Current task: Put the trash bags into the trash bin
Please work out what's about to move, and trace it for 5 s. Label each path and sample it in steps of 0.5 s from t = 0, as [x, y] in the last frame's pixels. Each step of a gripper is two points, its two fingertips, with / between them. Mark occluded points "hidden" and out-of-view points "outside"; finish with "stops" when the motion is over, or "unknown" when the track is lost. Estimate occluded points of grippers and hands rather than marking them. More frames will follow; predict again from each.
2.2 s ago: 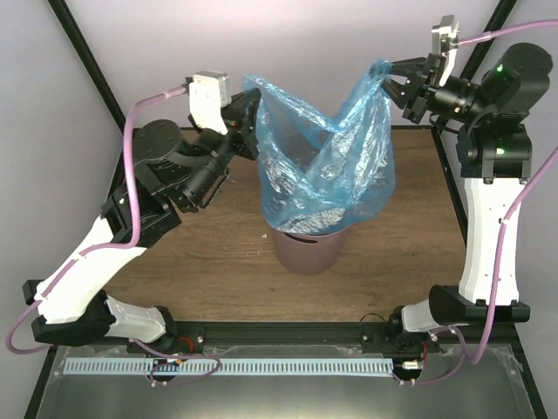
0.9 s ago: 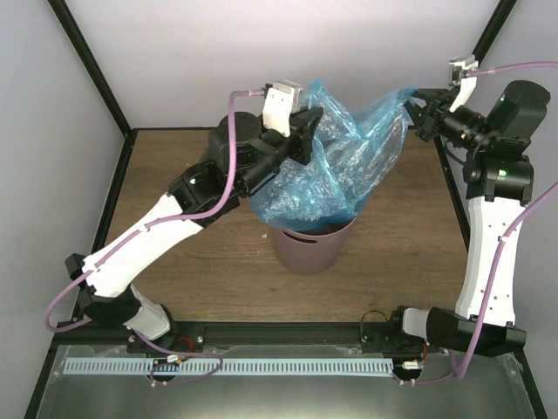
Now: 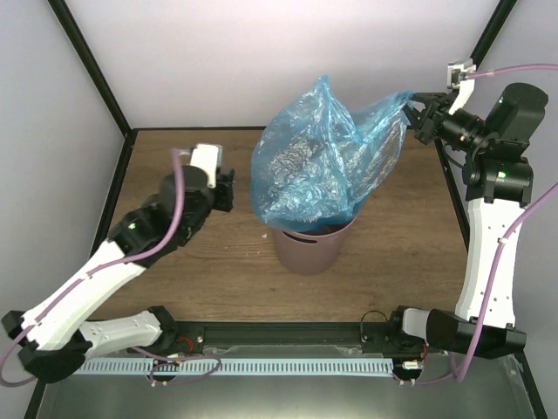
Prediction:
blue plastic trash bag: [324, 159] [330, 159] [335, 160] [331, 161] [327, 164] [325, 167] [325, 167] [325, 167] stops
left gripper: [223, 170]/[234, 171] [273, 180]/[280, 187] [292, 178]/[297, 186] [271, 169]/[278, 178] [268, 174]/[278, 185] [307, 186]/[313, 200] [303, 190]/[307, 198] [309, 187]/[313, 193] [336, 193]/[341, 198] [348, 182]/[353, 186] [346, 179]/[352, 182]
right gripper: [409, 96]/[404, 106] [406, 101]/[401, 111] [403, 108]/[398, 118] [396, 114]/[392, 124] [382, 118]/[378, 129] [372, 121]/[368, 131] [374, 121]/[369, 130] [373, 123]/[369, 132] stops

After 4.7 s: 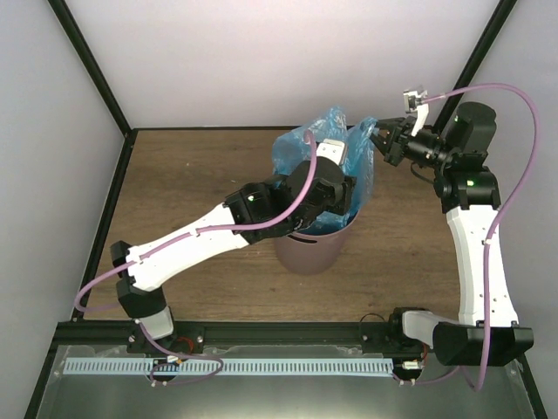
blue plastic trash bag: [323, 170] [323, 172] [323, 173] [324, 165] [323, 166] [323, 165] [323, 165] [318, 169] [324, 197] [320, 205] [317, 207]
left gripper: [351, 176]/[357, 179] [342, 182]/[347, 185] [280, 185]/[284, 189] [337, 219]/[352, 223] [299, 199]/[347, 207] [312, 188]/[358, 194] [322, 187]/[330, 189] [285, 198]/[290, 202] [276, 231]/[280, 235] [260, 232]/[262, 235] [258, 232]/[262, 234]
right gripper: [373, 124]/[369, 134] [373, 125]/[370, 135] [375, 127]/[371, 138] [378, 116]/[374, 127] [378, 117]/[373, 128] [378, 119]/[373, 129] [378, 120]/[373, 130] [381, 123]/[376, 128] [384, 169]/[381, 176] [383, 187]/[380, 195] [382, 200]/[380, 207]

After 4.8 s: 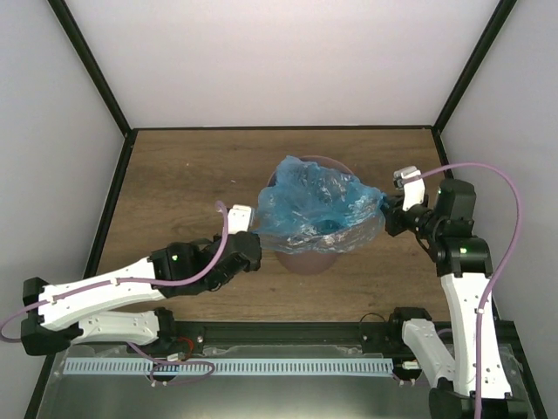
left gripper: [257, 232]/[261, 235] [261, 230]/[264, 234] [252, 234]/[262, 238] [230, 233]/[246, 236] [235, 221]/[264, 241] [246, 208]/[286, 240] [260, 206]/[272, 216] [269, 175]/[273, 179] [275, 158]/[278, 161] [277, 153]/[279, 156] [270, 155]/[273, 158]
right gripper: [385, 199]/[381, 206] [378, 201]/[377, 208] [376, 208]/[372, 221] [380, 216]/[369, 240] [381, 215]/[368, 244] [377, 211]/[366, 236] [372, 210]/[368, 219] [369, 185]/[366, 189] [365, 173]/[363, 176] [363, 176]/[361, 181] [362, 185]/[361, 190]

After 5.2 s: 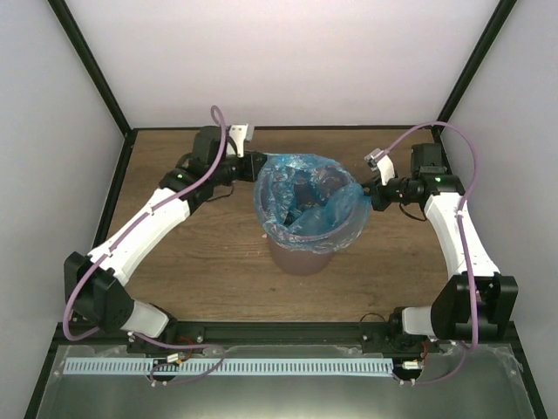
blue plastic trash bag: [311, 203] [307, 203] [306, 204] [306, 204] [306, 204] [308, 203] [305, 206] [305, 210] [306, 210] [304, 212] [286, 226]
mauve trash bin: [306, 216] [305, 216] [305, 216] [305, 216] [305, 215] [307, 214] [304, 213] [304, 213] [304, 213] [302, 215] [283, 228]
left gripper: [265, 155]/[268, 157] [245, 177]/[251, 182] [230, 199]/[245, 205] [224, 198]/[244, 204] [233, 192]/[253, 197] [260, 217]/[264, 221] [257, 228]/[261, 232] [242, 226]/[255, 233] [237, 189]/[249, 193] [257, 166]/[261, 169] [256, 196]/[260, 200]
right gripper: [362, 185]/[362, 190] [362, 191]/[362, 196] [365, 203]/[363, 210] [384, 207]/[370, 219] [377, 198]/[361, 211] [362, 207]/[353, 217] [354, 211]/[346, 219] [360, 207]/[349, 217] [374, 180]/[360, 192] [348, 180]/[349, 186] [339, 185]/[336, 193]

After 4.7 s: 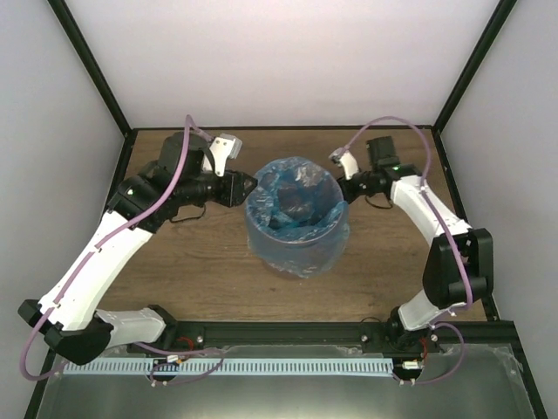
blue plastic trash bag: [296, 216] [277, 235] [261, 250] [261, 250] [261, 249] [263, 245] [269, 240] stops
mauve trash bin: [294, 220] [274, 235] [257, 248] [257, 248] [257, 248] [261, 246] [266, 245] stops
left gripper: [255, 178]/[258, 182] [258, 212]/[261, 216] [262, 240]/[266, 244] [265, 256]/[269, 259] [263, 260]/[268, 263] [266, 264]/[270, 266] stops
right gripper: [336, 181]/[337, 188] [342, 189]/[335, 198] [347, 208]/[332, 220] [346, 206]/[331, 219] [346, 206]/[331, 219] [346, 206]/[331, 219] [346, 206]/[331, 219] [337, 201]/[329, 210] [328, 197]/[326, 203] [323, 201]/[322, 204] [324, 206]/[324, 209]

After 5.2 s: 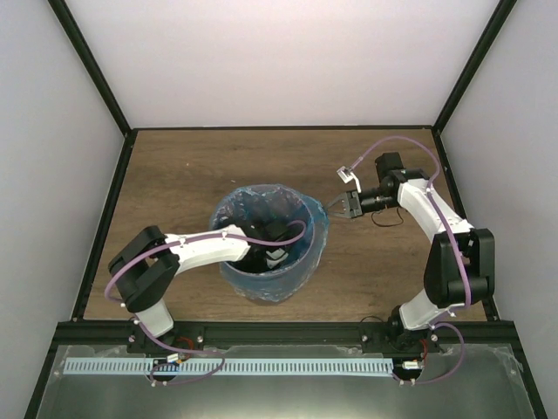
blue plastic trash bag: [269, 242] [268, 238] [267, 237] [266, 241] [261, 241] [264, 242] [268, 241] [270, 241] [269, 237] [264, 225] [255, 182]
mauve trash bin: [265, 244] [266, 244] [266, 245] [263, 248] [261, 249] [262, 248] [264, 247] [264, 247] [263, 244] [257, 228] [248, 192]
left gripper: [268, 264]/[272, 266] [274, 255]/[279, 257] [275, 251]/[280, 253] [271, 258]/[276, 260] [273, 251]/[277, 254] [271, 252]/[275, 255] [277, 235]/[281, 239] [266, 246]/[277, 248] [245, 328]/[275, 325] [236, 281]/[259, 291] [232, 234]/[255, 243]
right gripper: [324, 207]/[324, 210] [325, 208]/[325, 210] [325, 207]/[325, 210] [328, 200]/[327, 204] [337, 187]/[333, 195] [342, 181]/[336, 191] [342, 181]/[337, 190] [339, 182]/[332, 194] [337, 183]/[330, 196] [337, 182]/[330, 194] [337, 179]/[330, 191]

